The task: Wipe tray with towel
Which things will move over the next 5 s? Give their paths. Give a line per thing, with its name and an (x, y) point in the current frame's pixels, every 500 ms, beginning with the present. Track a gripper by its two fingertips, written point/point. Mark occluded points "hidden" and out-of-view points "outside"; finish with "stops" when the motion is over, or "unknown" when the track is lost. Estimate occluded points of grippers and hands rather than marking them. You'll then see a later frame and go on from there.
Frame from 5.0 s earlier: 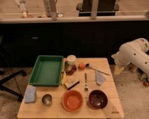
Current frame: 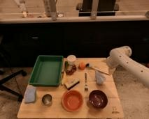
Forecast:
robot's right gripper: (109, 74)/(102, 62) (109, 76)/(102, 64) (109, 77)/(102, 65) (109, 78)/(101, 67) (109, 79)/(100, 68) (108, 79)/(99, 69) (107, 80)/(97, 70) (106, 81)/(95, 71) (105, 82)/(95, 72) (106, 83)/(95, 73) (103, 81)/(98, 77)

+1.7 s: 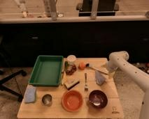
small blue-grey towel: (100, 78) (100, 78) (100, 78) (100, 78) (101, 78) (101, 79) (101, 79) (99, 78) (95, 78) (91, 77) (87, 76)
robot's right gripper: (109, 78)/(101, 67) (109, 79)/(100, 68) (108, 80)/(98, 69) (107, 81)/(96, 71) (106, 82)/(95, 72) (106, 83)/(95, 73) (105, 82)/(96, 75) (102, 80)/(100, 78) (102, 78)/(101, 78) (102, 78)/(101, 77) (101, 76)/(100, 76)

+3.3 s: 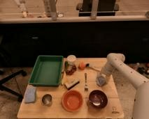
small blue-grey towel: (101, 79) (97, 78) (93, 77) (89, 76) (84, 76) (80, 75) (76, 74) (72, 73) (68, 72) (64, 72) (60, 71)
robot's right gripper: (103, 81)/(98, 77) (101, 79)/(100, 78) (102, 77)/(102, 77) (101, 76)/(100, 76) (98, 76)/(98, 76) (94, 76)/(93, 75) (90, 75)/(89, 75) (85, 74)/(84, 74) (77, 73)/(76, 72) (69, 72)/(68, 72) (62, 72)/(61, 71)

